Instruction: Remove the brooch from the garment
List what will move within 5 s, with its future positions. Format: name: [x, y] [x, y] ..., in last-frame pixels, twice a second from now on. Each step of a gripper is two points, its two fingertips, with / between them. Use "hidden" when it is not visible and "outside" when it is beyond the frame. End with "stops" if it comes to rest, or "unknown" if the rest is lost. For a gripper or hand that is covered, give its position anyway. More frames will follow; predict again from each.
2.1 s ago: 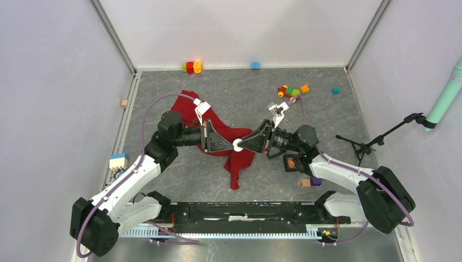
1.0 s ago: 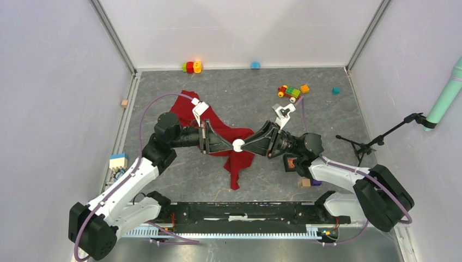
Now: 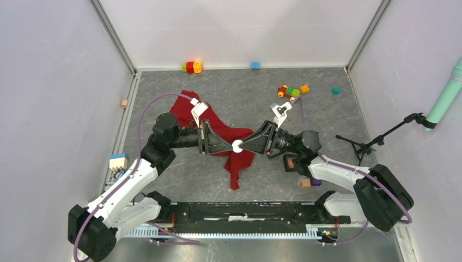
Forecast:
round blue brooch with white back: [238, 146] [238, 147] [237, 146] [237, 147] [236, 148] [247, 150] hidden hidden hidden hidden hidden
robot's left gripper: [233, 147]/[233, 147] [233, 148]/[233, 148] [232, 148]/[232, 148] [232, 148]/[232, 148] [232, 150]/[232, 150] [246, 152]/[246, 152] [258, 147]/[258, 147] [268, 146]/[268, 146] [271, 147]/[271, 147] [272, 149]/[272, 149] [267, 148]/[273, 157]
robot's right gripper: [239, 145]/[239, 143] [238, 146]/[237, 144] [237, 145]/[236, 144] [236, 143]/[237, 142] [242, 141]/[248, 135] [267, 137]/[281, 133] [297, 127]/[314, 127] [305, 127]/[323, 126] [313, 125]/[331, 125] stops

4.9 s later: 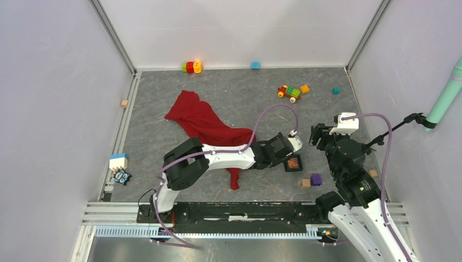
robot's left gripper: [268, 148]/[274, 157] [252, 152]/[258, 155] [257, 156]/[262, 159] [258, 158]/[259, 159] [262, 155]/[262, 155] [267, 150]/[267, 150] [252, 156]/[253, 156] [221, 145]/[240, 150] [183, 134]/[203, 132] [157, 133]/[178, 128] [159, 130]/[178, 126]
robot's right gripper: [313, 126]/[330, 126] [289, 142]/[301, 140] [291, 137]/[298, 136] [300, 138]/[300, 138] [291, 140]/[291, 140] [279, 144]/[279, 144] [271, 145]/[289, 139] [267, 144]/[283, 138] [279, 132]/[298, 127] [310, 141]/[331, 142] [313, 126]/[334, 127]

